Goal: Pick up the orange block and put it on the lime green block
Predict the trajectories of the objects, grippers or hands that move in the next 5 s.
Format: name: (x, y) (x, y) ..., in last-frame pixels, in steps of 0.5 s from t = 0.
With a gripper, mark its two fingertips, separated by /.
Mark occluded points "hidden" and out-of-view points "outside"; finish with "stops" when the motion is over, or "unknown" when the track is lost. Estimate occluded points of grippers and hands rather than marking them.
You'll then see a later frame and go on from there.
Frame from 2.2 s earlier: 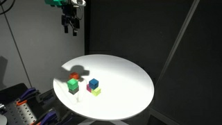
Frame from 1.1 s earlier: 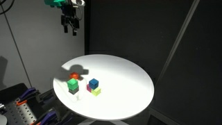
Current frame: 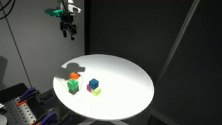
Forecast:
gripper: (72, 41)/(66, 38) (70, 48)/(65, 45) (69, 53)/(64, 50) (69, 58)/(65, 54) (73, 60)/(69, 56) (76, 62)/(70, 58) (78, 61)/(71, 58) (78, 61)/(71, 58) (77, 61)/(70, 59) (77, 64)/(70, 61) (76, 68)/(70, 64)

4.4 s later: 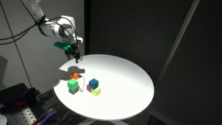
gripper: (77, 63)/(70, 60) (77, 67)/(70, 64) (76, 71)/(69, 68) (77, 74)/(71, 70) (76, 74)/(70, 71) (76, 74)/(69, 71) (76, 75)/(70, 72) (77, 75)/(70, 72) stops

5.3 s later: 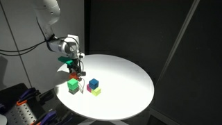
orange block: (74, 76) (74, 76) (74, 76) (74, 76) (74, 76) (74, 76) (75, 77) (75, 77) (74, 76) (74, 74) (74, 71)
gripper: (77, 77)/(71, 73) (77, 76)/(71, 73) (77, 76)/(71, 73) (77, 77)/(71, 74) (77, 77)/(71, 74) (77, 77)/(71, 74) (76, 78)/(72, 75) (76, 78)/(72, 76) (75, 77)/(71, 75) (75, 74)/(71, 72) (75, 70)/(71, 69)

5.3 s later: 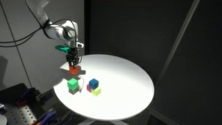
orange block: (74, 69) (73, 69) (72, 69) (71, 70) (71, 72) (70, 74) (70, 76) (71, 77) (71, 77) stops
gripper: (74, 69)/(71, 68) (73, 68)/(69, 67) (71, 68)/(68, 66) (71, 70)/(68, 68) (69, 73)/(67, 70) (70, 74)/(67, 71) (70, 76)/(67, 73) (70, 77)/(67, 74) (71, 77)/(67, 74) stops

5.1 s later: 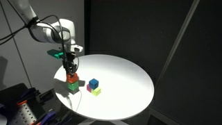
gripper: (72, 78)/(68, 75) (72, 78)/(69, 76) (73, 79)/(69, 76) (73, 79)/(69, 76) (73, 79)/(69, 76) (73, 79)/(68, 76) (74, 78)/(67, 74) (74, 77)/(67, 73) (72, 72)/(65, 68) (69, 67)/(63, 64) (67, 62)/(62, 58)

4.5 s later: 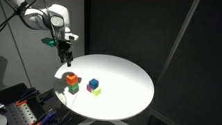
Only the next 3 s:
gripper: (69, 67)/(63, 63) (67, 62)/(62, 58) (66, 57)/(60, 53) (63, 53)/(57, 48) (59, 50)/(53, 46) (57, 49)/(51, 45) (57, 49)/(51, 45)

